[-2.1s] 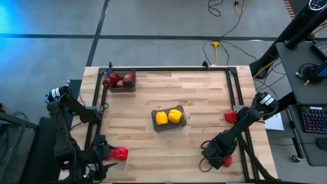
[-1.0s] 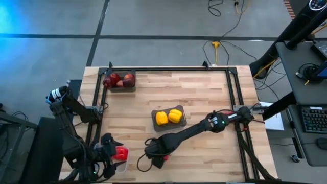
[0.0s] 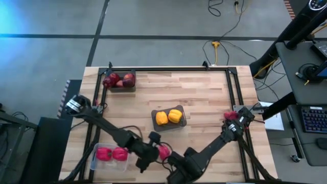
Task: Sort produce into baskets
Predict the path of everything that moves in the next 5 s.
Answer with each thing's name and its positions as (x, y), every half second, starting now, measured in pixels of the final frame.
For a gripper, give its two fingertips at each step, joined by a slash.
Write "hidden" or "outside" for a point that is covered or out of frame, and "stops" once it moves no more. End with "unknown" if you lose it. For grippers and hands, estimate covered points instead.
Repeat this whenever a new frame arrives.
red bell pepper: (163, 152) (163, 153) (164, 153) (149, 162) (125, 164) (100, 165) (101, 161) (101, 161) hidden (102, 161) (102, 161)
robot's left gripper: (162, 147)/(156, 160) (168, 147)/(161, 159) (168, 147)/(162, 158) (156, 158)/(153, 166) (111, 156)/(109, 166) (99, 160)/(96, 169) (98, 152)/(95, 165) (104, 150)/(102, 163) (127, 145)/(127, 160) (131, 144)/(131, 158) (130, 146)/(131, 160)
robot's right gripper: (175, 173)/(183, 160) (180, 180)/(190, 168) (179, 179)/(189, 167) (179, 178)/(189, 166) (171, 167)/(179, 154) (169, 165)/(177, 152) (175, 153)/(183, 140) (192, 129)/(201, 117) (219, 116)/(229, 108) (225, 117)/(233, 108) (229, 121)/(235, 111)

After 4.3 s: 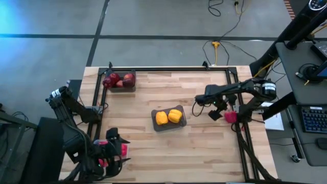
red bell pepper: (231, 117) (230, 118) (228, 119) hidden hidden hidden (152, 159) (151, 159) (149, 159) (142, 159) (136, 159)
robot's left gripper: (130, 143)/(130, 158) (131, 144)/(132, 158) (126, 149)/(127, 163) (123, 147)/(122, 160) (123, 154)/(122, 169) (126, 156)/(125, 172) (133, 148)/(134, 164) (144, 148)/(142, 164) (150, 152)/(150, 168) (152, 155)/(153, 166) (140, 155)/(138, 166)
robot's right gripper: (222, 116)/(231, 107) (228, 118)/(235, 109) (227, 123)/(231, 114) (217, 122)/(221, 114) (180, 153)/(184, 143) (151, 164)/(153, 154) (151, 163)/(153, 149) (157, 165)/(161, 150) (161, 167)/(166, 152) (161, 167)/(166, 152) (160, 164)/(166, 150)

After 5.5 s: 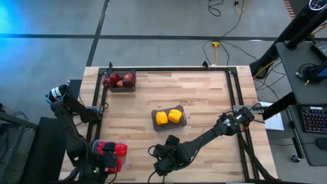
red bell pepper: (115, 165) (119, 159) stops
robot's left gripper: (117, 162)/(114, 172) (121, 155)/(120, 167) (119, 153)/(118, 166) (118, 148)/(117, 163) (121, 150)/(118, 167) (128, 138)/(123, 156) (140, 116)/(137, 133) (153, 92)/(150, 108) (138, 91)/(137, 105) (127, 89)/(129, 101) (125, 97)/(126, 108)
robot's right gripper: (158, 160)/(164, 146) (159, 161)/(165, 147) (148, 162)/(155, 147) (138, 165)/(143, 150) (134, 160)/(139, 144) (133, 153)/(135, 134) (153, 143)/(149, 124) (173, 125)/(169, 107) (187, 107)/(185, 92) (206, 105)/(206, 90) (206, 111)/(205, 99)

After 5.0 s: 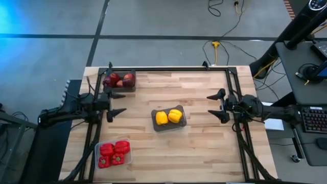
robot's left gripper: (125, 97)/(126, 108) (129, 101)/(129, 113) stops
robot's right gripper: (206, 111)/(205, 99) (204, 114)/(203, 102) (204, 114)/(203, 103) (203, 115)/(203, 103) (207, 119)/(204, 106) stops

